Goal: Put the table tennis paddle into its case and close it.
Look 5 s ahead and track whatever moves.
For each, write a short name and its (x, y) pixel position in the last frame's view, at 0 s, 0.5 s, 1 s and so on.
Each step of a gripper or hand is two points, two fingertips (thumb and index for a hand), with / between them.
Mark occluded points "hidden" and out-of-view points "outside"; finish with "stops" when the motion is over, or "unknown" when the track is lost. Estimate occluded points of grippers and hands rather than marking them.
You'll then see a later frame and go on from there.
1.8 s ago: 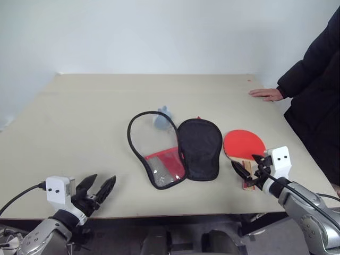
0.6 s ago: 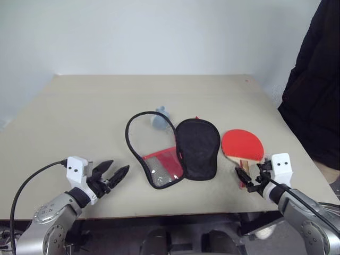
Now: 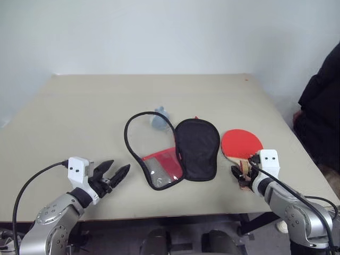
red table tennis paddle: (242, 152) (241, 152) (239, 150) (241, 137) (227, 124) (196, 125) (184, 132) (184, 132) (182, 130) stops
red and black paddle case: (172, 149) (171, 149) (169, 148) (165, 146) (156, 146) (152, 146) (153, 145) (155, 142) (157, 140) (159, 137) (159, 136)
blue and white plush keychain: (159, 119) (158, 119) (157, 118) (153, 118) (144, 119) (140, 118) (140, 117) (141, 116) (143, 115) stops
left gripper: (114, 160)/(130, 164) (114, 161)/(130, 165) (121, 165)/(134, 177) (125, 167)/(136, 182) (125, 166)/(136, 182) (126, 163)/(137, 179) (125, 161)/(137, 177) stops
right gripper: (232, 166)/(251, 161) (237, 169)/(249, 166) (239, 168)/(249, 166) (241, 157)/(250, 155) (228, 143)/(237, 142) (201, 143)/(210, 141) (189, 147)/(197, 145) (188, 146)/(195, 144) (186, 143)/(194, 141) (184, 142)/(193, 140) (177, 136)/(191, 132)
hand on the left: (295, 119)/(293, 123) (324, 127)/(320, 132) (328, 127)/(324, 131) (319, 122)/(316, 127) (306, 116)/(303, 121) (301, 114)/(298, 119) stops

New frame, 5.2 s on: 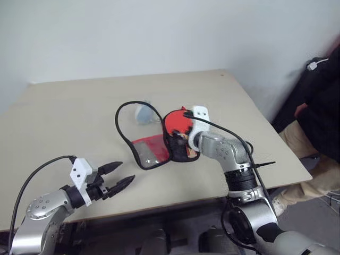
red table tennis paddle: (182, 130) (188, 129) stops
red and black paddle case: (159, 135) (164, 134) (164, 134) (168, 133) (179, 129) (184, 131) (189, 133) stops
blue and white plush keychain: (144, 114) (149, 113) stops
left gripper: (123, 162)/(135, 175) (115, 156)/(127, 161) (127, 160)/(132, 143) (141, 158)/(143, 145) (166, 158)/(174, 144) (170, 156)/(177, 147) (173, 154)/(179, 149) (172, 154)/(178, 146) (172, 154)/(178, 142) (175, 153)/(181, 140) (176, 153)/(183, 140)
right gripper: (173, 132)/(190, 127) (181, 122)/(197, 110) (192, 130)/(207, 117) (195, 127)/(209, 115) (200, 122)/(214, 111) (204, 121)/(218, 109) (209, 120)/(222, 107) (205, 122)/(219, 109) (201, 124)/(215, 112) (199, 126)/(213, 113) (198, 126)/(212, 114)
hand on the left: (298, 113)/(295, 117) outside (258, 99)/(256, 101) outside (267, 108)/(265, 111) (269, 107)/(267, 110) (270, 107)/(268, 109) (267, 107)/(266, 110) stops
hand on the right: outside outside (323, 160)/(322, 165) (324, 165)/(324, 170) (332, 174)/(334, 179) outside outside outside (331, 174)/(333, 179) (330, 175)/(331, 180) (328, 176)/(330, 181)

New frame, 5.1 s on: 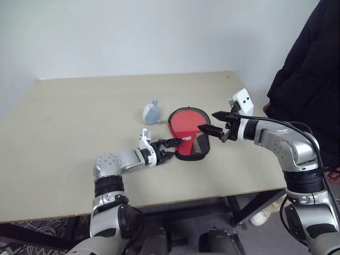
red table tennis paddle: (190, 129) (188, 129) (190, 129) (190, 129) (190, 129) (191, 129) (191, 130) (190, 131) (182, 144) (173, 166) (172, 173)
red and black paddle case: (190, 133) (188, 133) (190, 133) (190, 133) (190, 133) (191, 133) (191, 133) (190, 135) (182, 148) (173, 172) (172, 180)
blue and white plush keychain: (151, 113) (150, 114) (151, 113) (151, 113) (151, 113) (152, 113) (153, 114) (153, 114) (149, 121) (144, 138) (142, 144)
left gripper: (176, 153)/(183, 140) (174, 154)/(181, 142) (176, 153)/(183, 140) (179, 152)/(186, 138) (180, 150)/(183, 146) (181, 152)/(183, 148) (181, 153)/(184, 149) (180, 156)/(182, 152) (171, 174)/(174, 169) (159, 207)/(162, 202) (155, 218)/(157, 213)
right gripper: (198, 126)/(211, 114) (196, 127)/(211, 115) (195, 127)/(209, 115) (195, 127)/(209, 115) (194, 127)/(209, 115) (203, 142)/(214, 126) (209, 154)/(217, 136) (210, 157)/(218, 139) (213, 161)/(218, 143) (213, 163)/(218, 144) (212, 164)/(217, 145)
hand on the right: (328, 176)/(329, 181) (327, 175)/(328, 180) (327, 176)/(329, 181) (326, 176)/(327, 181) (326, 176)/(327, 181) (331, 174)/(333, 179) (335, 172)/(337, 177) (335, 171)/(337, 176) (333, 168)/(335, 174) stops

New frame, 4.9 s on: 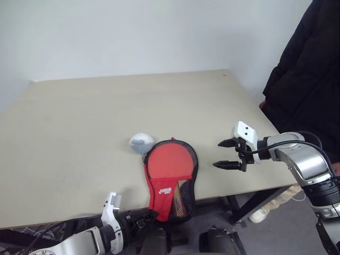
blue and white plush keychain: (142, 143) (144, 144) (143, 144) (143, 144) (143, 144) (146, 141) (148, 140) (149, 139) (148, 139) (147, 138) (146, 138)
left gripper: (156, 218)/(158, 213) (154, 219)/(156, 215) (137, 190)/(147, 181) (138, 151)/(150, 154) (133, 143)/(147, 145) (136, 139)/(154, 140) (141, 136)/(159, 137) (144, 135)/(159, 136) (147, 135)/(159, 135) (148, 133)/(157, 131) (146, 129)/(153, 127)
right gripper: (212, 164)/(217, 145) (210, 164)/(216, 145) (204, 160)/(209, 141) (188, 157)/(196, 139) (167, 160)/(177, 144) (161, 170)/(171, 152) (158, 168)/(167, 152) (158, 164)/(164, 154) (158, 162)/(161, 157) stops
hand on the right: (332, 167)/(334, 174) (333, 170)/(335, 176) (328, 171)/(329, 177) (325, 171)/(324, 176) (325, 172)/(324, 177) (325, 172)/(323, 177) (324, 172)/(322, 176) stops

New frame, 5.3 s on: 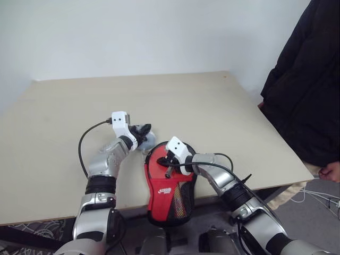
blue and white plush keychain: (144, 138) (149, 135) (160, 130) (172, 125) (172, 126) stops
left gripper: (144, 126)/(151, 124) (147, 124)/(153, 121) (158, 118)/(163, 116) (168, 113)/(175, 112) (158, 114)/(169, 114) (148, 115)/(162, 117) (136, 120)/(154, 124) (141, 131)/(156, 139) (146, 142)/(159, 155) (161, 151)/(167, 158) (169, 157)/(171, 159)
right gripper: (157, 161)/(159, 158) (157, 161)/(159, 159) (157, 161)/(159, 159) (156, 162)/(159, 159) (155, 163)/(158, 160) (154, 164)/(157, 161) (155, 163)/(158, 159) (162, 156)/(168, 146) (169, 149)/(178, 134) (172, 123)/(184, 108) (164, 123)/(176, 108)
hand on the right: (321, 172)/(319, 176) (322, 172)/(320, 176) (322, 172)/(320, 176) (322, 171)/(319, 176) (320, 170)/(318, 174) (318, 169)/(316, 173) (317, 168)/(314, 172) stops

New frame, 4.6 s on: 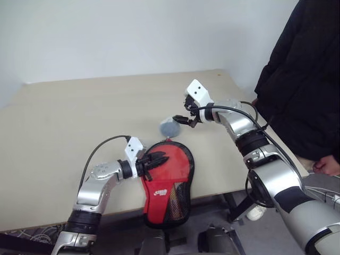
blue and white plush keychain: (170, 127) (171, 127) (170, 127) (170, 128) (169, 128) (168, 128) (169, 128) (171, 126) (173, 124) (179, 122) (191, 124)
left gripper: (165, 153)/(169, 157) (169, 158)/(172, 160) (169, 160)/(172, 162) stops
right gripper: (172, 117)/(185, 103) (161, 124)/(174, 109) (164, 125)/(172, 113) (164, 130)/(171, 117) (164, 133)/(169, 120) (166, 131)/(168, 122) (168, 128)/(168, 123) (170, 125)/(170, 121) (172, 123)/(172, 118) (177, 121)/(178, 117) (194, 125)/(195, 121)

